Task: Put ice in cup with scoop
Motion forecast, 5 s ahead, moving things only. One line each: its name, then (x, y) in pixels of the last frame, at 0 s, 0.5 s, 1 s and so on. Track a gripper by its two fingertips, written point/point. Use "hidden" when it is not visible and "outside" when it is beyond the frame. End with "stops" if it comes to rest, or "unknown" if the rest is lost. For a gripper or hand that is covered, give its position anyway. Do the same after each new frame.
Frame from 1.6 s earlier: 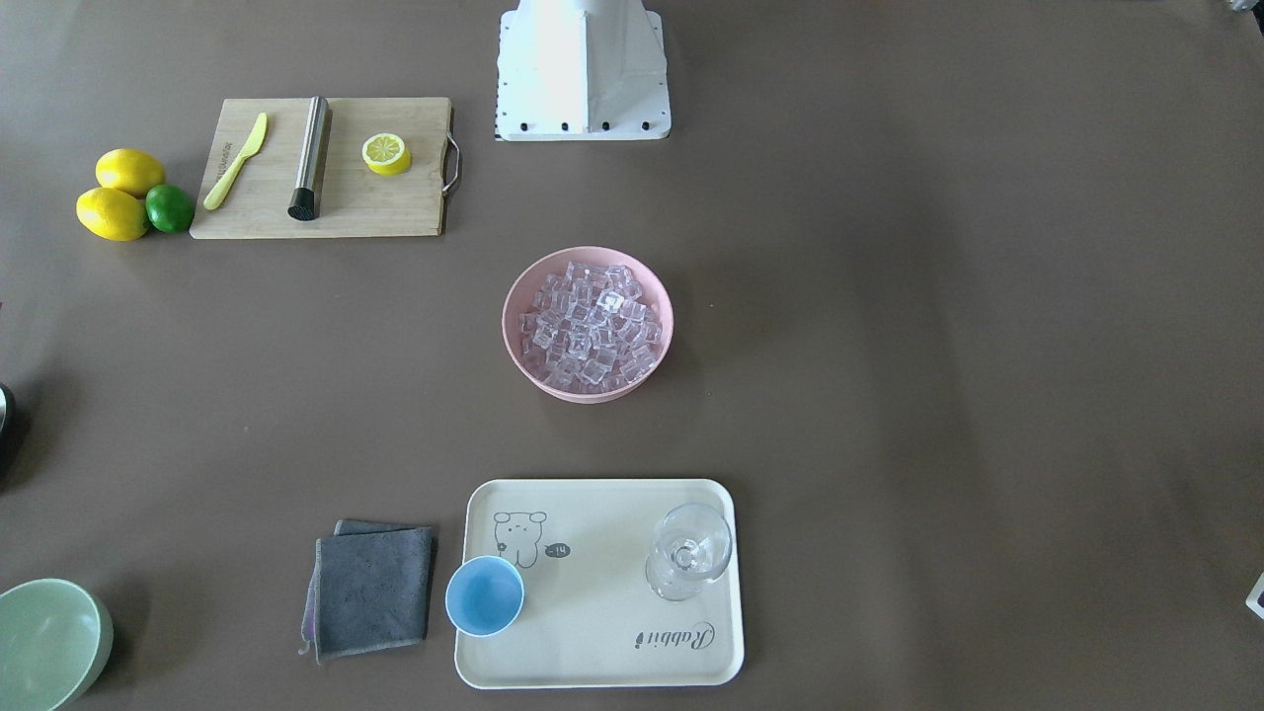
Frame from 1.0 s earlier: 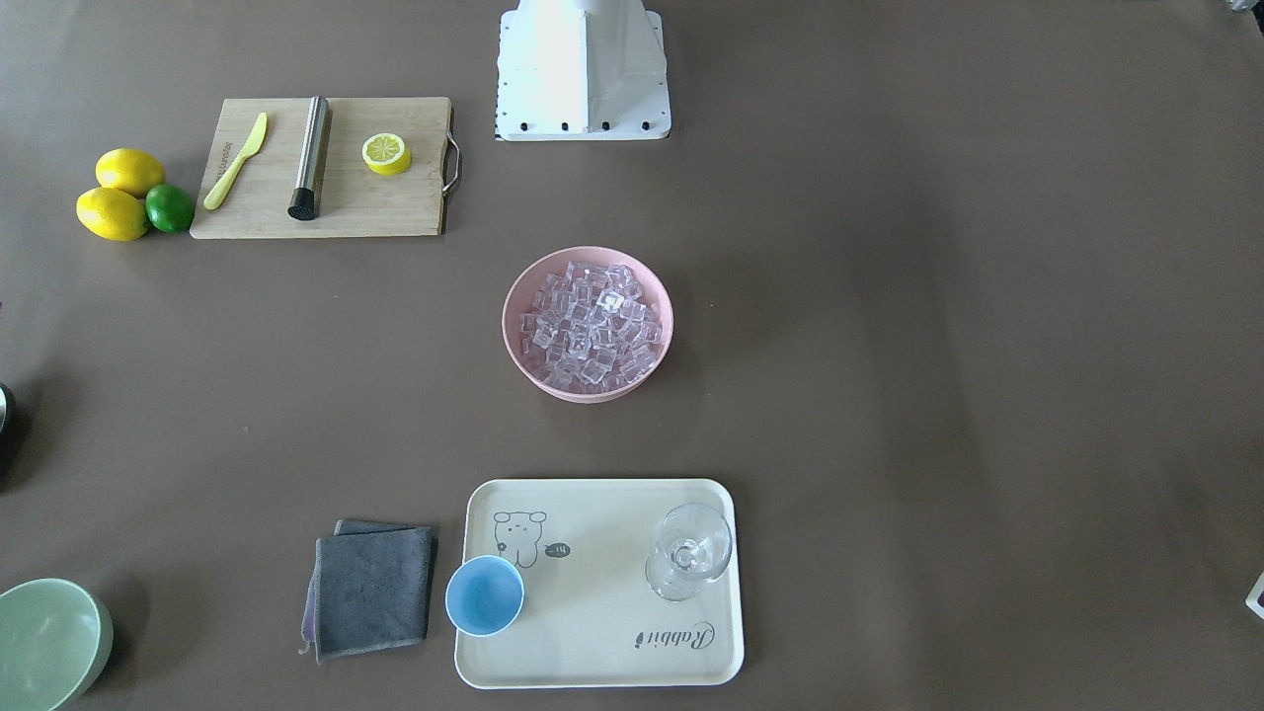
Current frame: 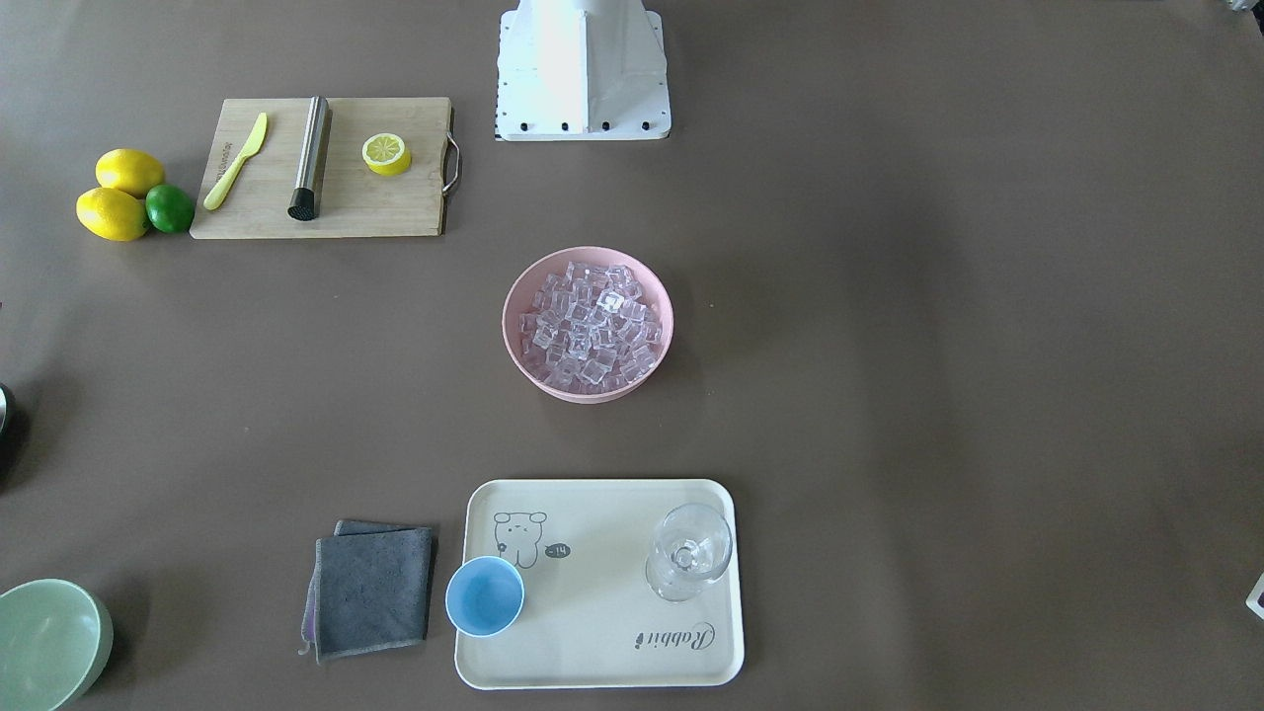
metal ice scoop: (0, 407) (0, 407) (8, 405) (20, 402) (31, 399) (101, 371) (183, 337) (266, 302) (366, 275) (421, 266) (449, 267)
robot's left gripper: outside (1262, 378)/(1194, 327) (1138, 406)/(1087, 345) (1032, 412)/(993, 346) (912, 394)/(891, 327) (804, 351)/(800, 287) (747, 332)/(741, 269) (702, 334)/(692, 275) (678, 335)/(666, 278) (677, 353)/(662, 298) (681, 359)/(663, 304)
robot's right gripper: outside (3, 337)/outside (21, 340)/outside (13, 340)/outside (52, 318)/(35, 322) (100, 279)/(81, 287) (169, 232)/(151, 244) (254, 220)/(238, 233) (317, 200)/(304, 213) (336, 193)/(323, 206) (354, 201)/(345, 215)

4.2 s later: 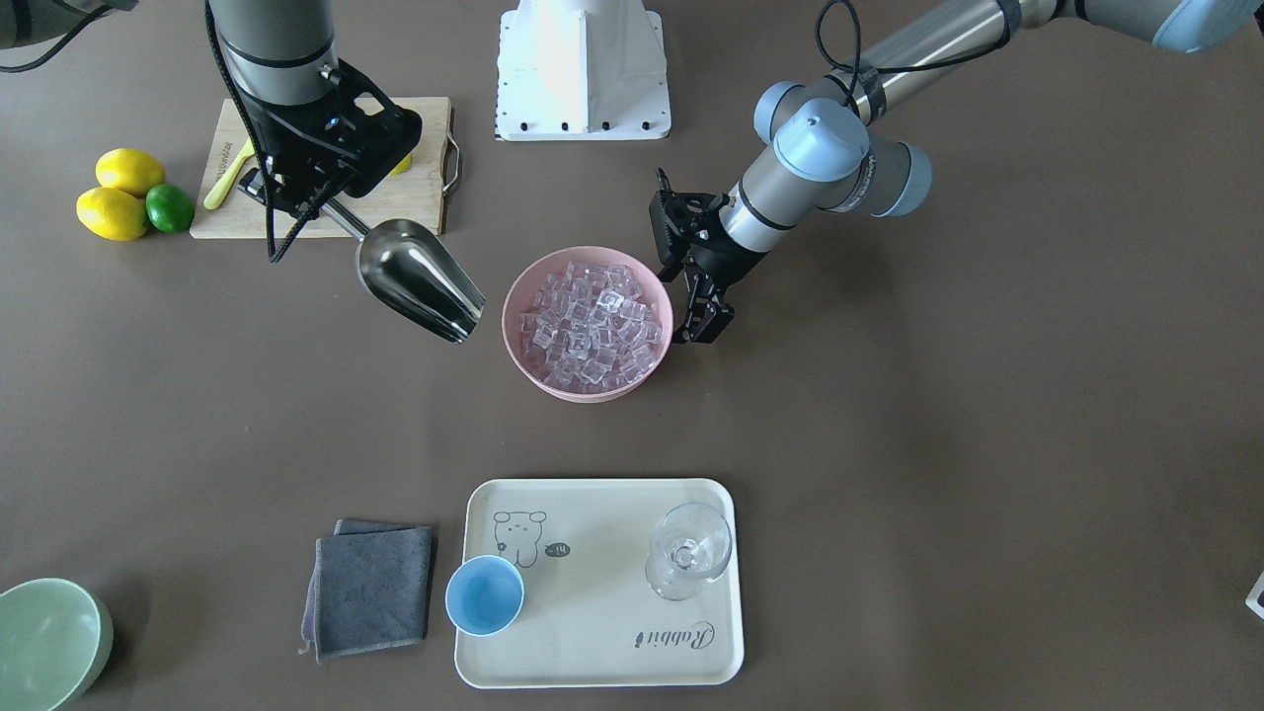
metal ice scoop: (403, 265) (431, 266) (459, 267) (487, 270) (511, 283) (531, 295) (543, 305) (555, 315) (524, 341) (450, 412) (400, 468)
clear ice cube: (642, 355) (642, 355) (642, 355) (642, 355) (641, 352) (645, 351) (661, 356) (678, 362) (733, 443) (733, 450) (733, 454)
clear ice cube: (626, 340) (626, 340) (626, 340) (626, 340) (626, 340) (630, 342) (642, 351) (654, 360) (681, 410) (677, 403) (673, 399)
clear ice cube: (606, 357) (606, 357) (606, 357) (607, 358) (611, 360) (617, 363) (626, 368) (635, 374) (645, 400) (642, 408) (640, 413)
small cluster of clear ice cubes: (563, 326) (563, 326) (563, 326) (564, 326) (574, 326) (584, 328) (597, 334) (610, 340) (574, 366) (491, 445) (440, 509)
robot's left gripper: (676, 344)/(664, 288) (679, 356)/(663, 301) (679, 361)/(661, 305) (673, 365)/(654, 309) (675, 367)/(655, 312) (676, 368)/(656, 312) (675, 368)/(655, 312) (671, 367)/(648, 312) (673, 367)/(649, 312) (684, 370)/(660, 315) (719, 380)/(694, 324)
robot's right gripper: (325, 200)/(312, 213) (338, 196)/(327, 209) (373, 206)/(365, 221) (396, 226)/(390, 241) (424, 250)/(419, 265) (448, 260)/(444, 274) (459, 278)/(453, 291) (474, 286)/(466, 297) (467, 261)/(457, 273) (394, 308)/(379, 320) (339, 411)/(321, 422)

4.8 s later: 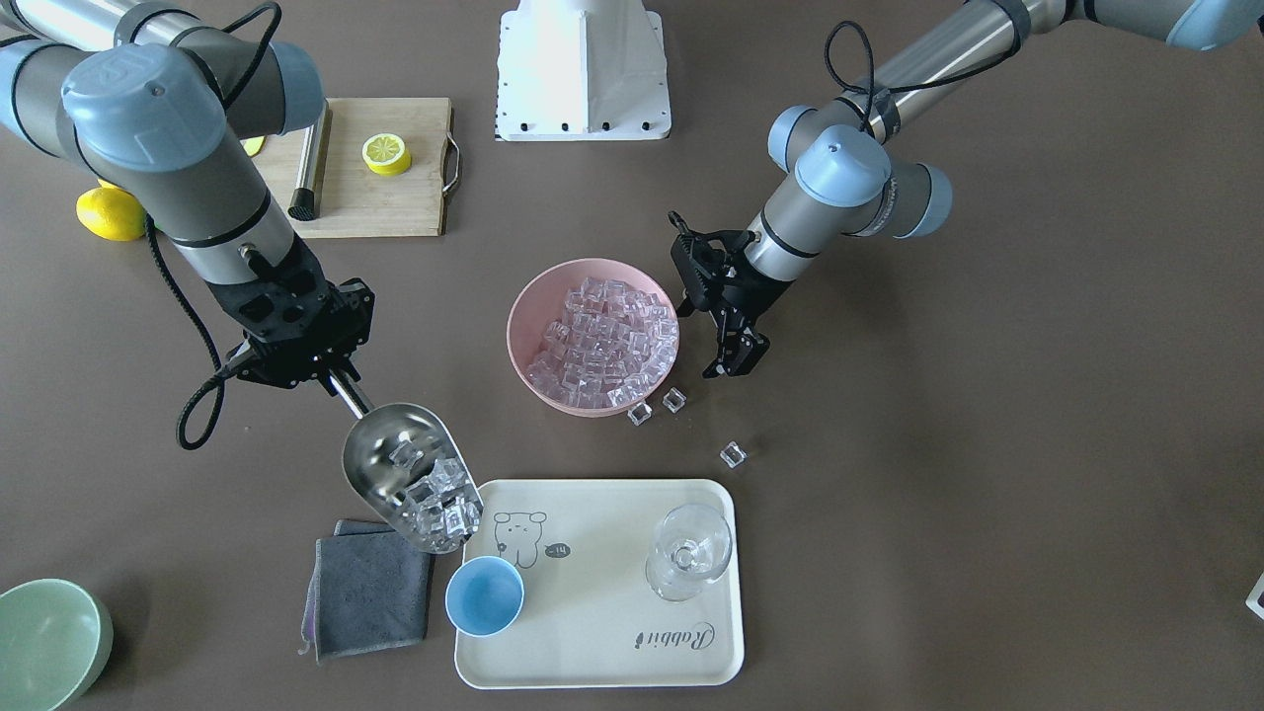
metal ice scoop: (399, 460) (401, 485) (404, 509) (375, 514) (328, 509) (177, 452) (2, 384) hidden hidden hidden hidden
small cluster of clear ice cubes: (435, 498) (450, 534) (466, 570) (480, 587) (492, 593) stops
robot's left gripper: (709, 377)/(684, 322) (760, 386)/(731, 327) (843, 373)/(802, 312) (1088, 404)/(1008, 354) outside/(1203, 331) outside outside outside stops
robot's right gripper: (351, 381)/(334, 392) (346, 440)/(327, 452) (331, 424)/(314, 438) (321, 420)/(303, 435) (239, 384)/(216, 395) (58, 309)/(34, 314) outside outside outside outside outside

